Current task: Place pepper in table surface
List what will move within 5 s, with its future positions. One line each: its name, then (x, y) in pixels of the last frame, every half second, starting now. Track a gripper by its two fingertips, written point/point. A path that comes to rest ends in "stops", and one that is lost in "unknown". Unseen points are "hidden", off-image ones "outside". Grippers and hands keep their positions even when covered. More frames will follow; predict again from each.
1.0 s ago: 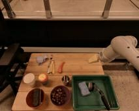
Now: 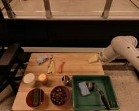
robot's right gripper: (103, 65)/(90, 64) (103, 65)/(90, 64) (103, 65)/(90, 64) (103, 65)/(90, 63) (94, 64)/(81, 64) (84, 64)/(72, 66) (77, 63)/(66, 64) (78, 63)/(66, 64) (73, 62)/(62, 63) (69, 62)/(59, 64) (67, 64)/(56, 66)

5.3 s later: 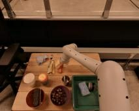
red chili pepper: (61, 68) (63, 68) (61, 68) (62, 68) (66, 65) (71, 62) (75, 64) (77, 66) (81, 66) (87, 68) (89, 68)
robot's right gripper: (67, 66)/(57, 67) (64, 67)/(60, 67) (62, 68)/(62, 68) (63, 68)/(62, 68) (67, 62)/(66, 62) (70, 59)/(70, 59) (78, 64)/(77, 64) (78, 64)/(77, 64) (81, 65)/(80, 64) (88, 67)/(87, 66) (92, 69)/(86, 65)

